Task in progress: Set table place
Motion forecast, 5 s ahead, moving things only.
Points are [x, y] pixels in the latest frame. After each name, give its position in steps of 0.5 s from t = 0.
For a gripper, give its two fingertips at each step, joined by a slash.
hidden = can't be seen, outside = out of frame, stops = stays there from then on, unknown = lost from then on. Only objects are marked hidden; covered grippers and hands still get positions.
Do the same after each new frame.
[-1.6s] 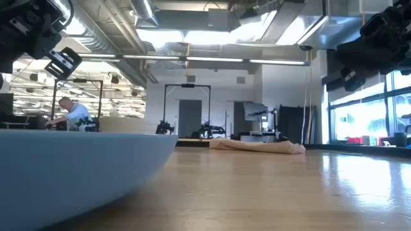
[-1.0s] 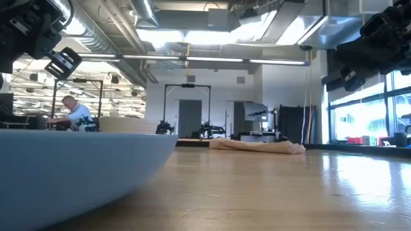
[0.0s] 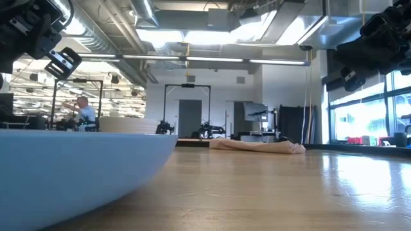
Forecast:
robot's left gripper: [41, 16]/[27, 4] [41, 16]/[27, 4] [51, 14]/[36, 7] [93, 8]/[86, 3] outside outside outside outside outside outside outside
robot's right gripper: [338, 48]/[333, 54] [331, 28]/[327, 33] outside outside outside outside outside [123, 8]/[128, 37] [138, 91]/[148, 105] [133, 98]/[145, 112] [127, 99]/[140, 113]

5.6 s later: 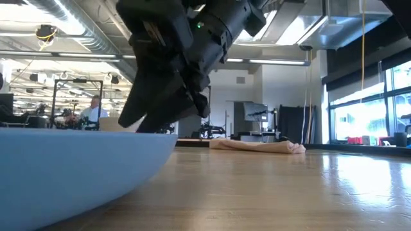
blue-gray plate: [74, 176] [78, 176] [78, 176] [96, 178] [132, 31] [170, 94] [186, 134] [183, 149] [176, 147] [178, 151] [178, 153]
robot's right gripper: [120, 125]/[135, 137] [119, 142]/[136, 152] [119, 142]/[136, 152] [127, 156]/[128, 156] [178, 58]/[179, 58] [200, 84]/[200, 85] [212, 128]/[212, 128] [214, 150]/[214, 150] [220, 159]/[222, 159] [212, 150]/[220, 150] [219, 110]/[225, 113]

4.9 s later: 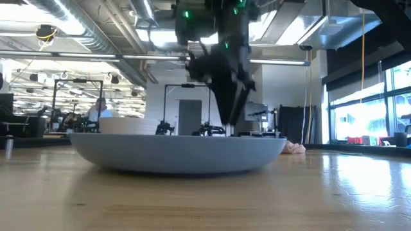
white ribbed bowl: [129, 132] [129, 132] [129, 132] [129, 132] [129, 132] [130, 130] [137, 113] [148, 70] [167, 59] [180, 63] [182, 88]
robot's left gripper: outside [68, 12]/[67, 5] [115, 70]/[116, 67] [144, 99]/[149, 95] [146, 118]/[152, 117] [146, 127]/[147, 128] [150, 108]/[150, 108] [149, 55]/[149, 55] outside [173, 40]/[173, 40] [178, 57]/[178, 57]
robot's right gripper: [224, 124]/[231, 126] [176, 11]/[184, 28] outside outside outside outside outside outside outside outside outside

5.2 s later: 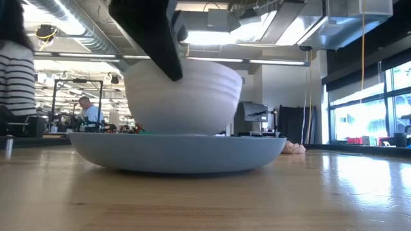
white ribbed bowl: [183, 98] [184, 117] [185, 120] stops
robot's left gripper: [174, 76]/[174, 76] [178, 99]/[178, 98] [185, 85]/[183, 79] outside outside outside outside outside outside outside outside
robot's right gripper: outside outside outside outside outside [340, 59]/[346, 61] [329, 112]/[340, 110] [306, 119]/[320, 120] [309, 137]/[323, 136] [306, 152]/[319, 149] [306, 155]/[315, 154]

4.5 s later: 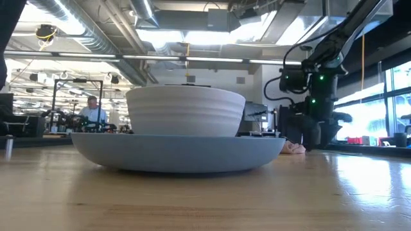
metal fork with green handle: [334, 153] [334, 153] [332, 152] [332, 136] [333, 110] [335, 84] [337, 57] [341, 71] [346, 112] [351, 153] [355, 170]
robot's right gripper: [306, 152]/[319, 149] [306, 155]/[315, 154] [311, 155]/[312, 155] [315, 141]/[315, 141] [303, 100]/[303, 100] [288, 45]/[288, 46] [292, 42]/[292, 42] [325, 95]/[326, 95] [332, 150]/[333, 151] [319, 169]/[326, 169] [321, 145]/[336, 145]

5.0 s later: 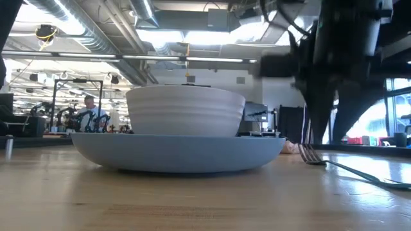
spoon with wooden handle: hidden hidden hidden hidden hidden hidden [363, 83] [285, 37] [229, 16] [227, 37] [227, 60]
robot's right gripper: [321, 145]/[336, 145] [384, 14]/[403, 19] outside outside outside outside outside [301, 14]/[305, 18] [241, 4]/[245, 8] [231, 23]/[237, 28] [211, 79]/[217, 82]

